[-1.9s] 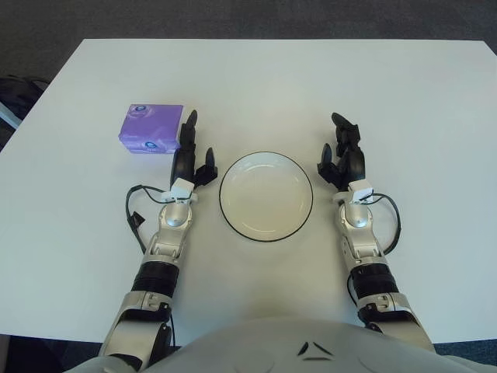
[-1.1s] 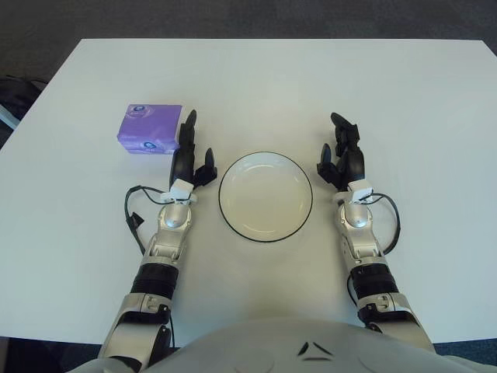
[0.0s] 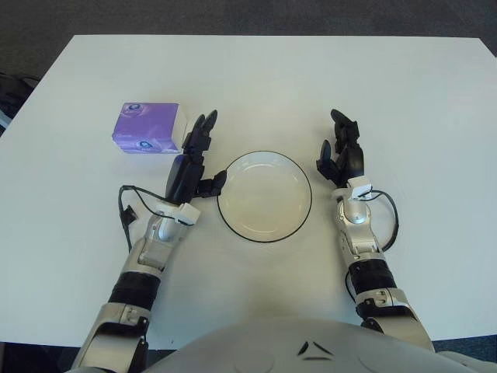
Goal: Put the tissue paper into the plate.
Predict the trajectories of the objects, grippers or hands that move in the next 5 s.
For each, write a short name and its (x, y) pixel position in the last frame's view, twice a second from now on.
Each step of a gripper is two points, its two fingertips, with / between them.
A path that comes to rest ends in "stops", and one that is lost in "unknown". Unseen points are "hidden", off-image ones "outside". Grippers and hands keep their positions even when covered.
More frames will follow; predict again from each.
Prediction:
left gripper: (224, 172)/(215, 112) (217, 151)/(203, 81) (206, 134)/(187, 56) (192, 121)/(172, 36) (169, 118)/(167, 33) (155, 124)/(162, 43) (146, 133)/(170, 59) (143, 140)/(175, 77) (146, 147)/(177, 89) (148, 154)/(179, 102) (153, 152)/(181, 99)
right gripper: (326, 141)/(333, 111) (326, 139)/(332, 109) (325, 138)/(331, 108) (324, 137)/(331, 108) (323, 136)/(330, 107) (321, 132)/(327, 104) (321, 129)/(327, 101) (323, 127)/(328, 99) stops

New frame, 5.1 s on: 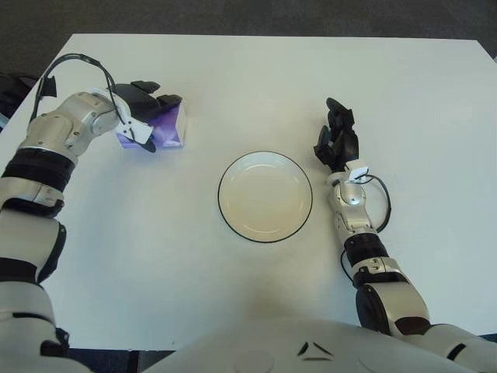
purple tissue pack: (152, 123) (149, 119) (151, 114) (153, 111) (155, 109) (158, 107) (161, 106) (163, 106) (165, 105) (167, 105) (180, 101)
left gripper: (154, 151)/(181, 99) (153, 145)/(176, 93) (157, 141)/(177, 88) (160, 138)/(178, 85) (164, 136)/(181, 83) (168, 135)/(183, 83) (171, 133)/(184, 82) (174, 131)/(185, 81) (176, 129)/(186, 80) (178, 127)/(187, 79) (192, 124)/(198, 75)
right gripper: (325, 127)/(329, 99) (326, 126)/(330, 99) (326, 126)/(331, 99) (327, 126)/(331, 99) (328, 125)/(332, 98) (330, 124)/(334, 98) (332, 124)/(335, 98) (333, 124)/(336, 98) stops

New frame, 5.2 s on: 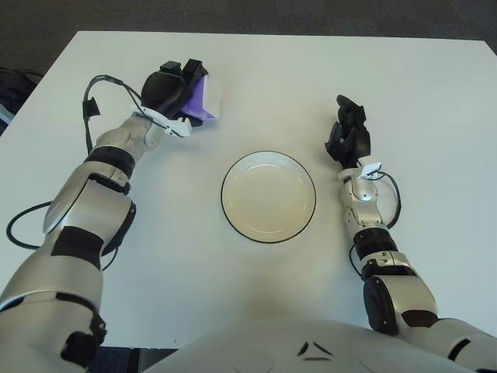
purple tissue pack: (189, 98) (201, 64) (204, 61) (218, 62) (245, 82) (262, 103) (268, 116) (272, 127) (273, 141) (270, 151) (269, 155)
left gripper: (201, 123)/(206, 72) (217, 89)/(200, 28) (220, 87)/(200, 23) (231, 92)/(216, 21) (252, 118)/(251, 46) (261, 139)/(277, 69) (264, 151)/(287, 84) (265, 161)/(293, 97) (261, 172)/(298, 118) (256, 179)/(296, 130) (254, 183)/(297, 136)

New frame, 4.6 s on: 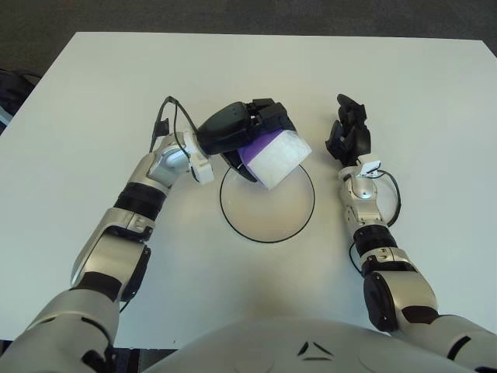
purple tissue pack: (269, 152) (269, 156) (270, 161) (271, 163) (273, 166) (269, 165) (263, 175) (261, 183) (265, 192) stops
left gripper: (256, 180)/(296, 132) (253, 184)/(297, 138) (252, 188)/(300, 143) (253, 189)/(302, 146) (253, 190)/(304, 150) (249, 189)/(299, 151) (237, 195)/(298, 157) (231, 202)/(302, 158) (231, 203)/(303, 159) (231, 201)/(304, 155) (230, 193)/(299, 140)

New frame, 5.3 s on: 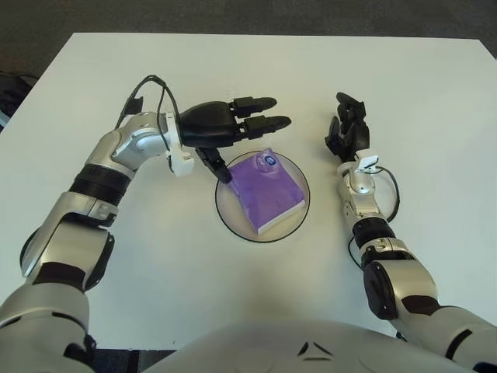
left gripper: (228, 182)/(290, 120) (231, 164)/(275, 95) (225, 145)/(257, 77) (217, 126)/(239, 61) (204, 106)/(216, 50) (189, 84)/(190, 43) (190, 93)/(188, 59) (194, 107)/(192, 78) (195, 112)/(191, 80) (195, 114)/(189, 82) (194, 118)/(186, 86)

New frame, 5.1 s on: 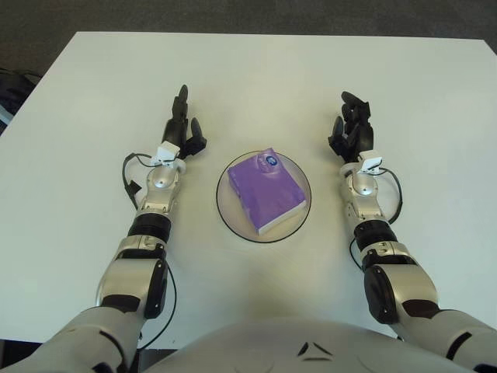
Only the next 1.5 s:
left gripper: (194, 119)/(185, 86) (202, 138)/(187, 100) (207, 153)/(191, 112) (207, 159)/(191, 117)

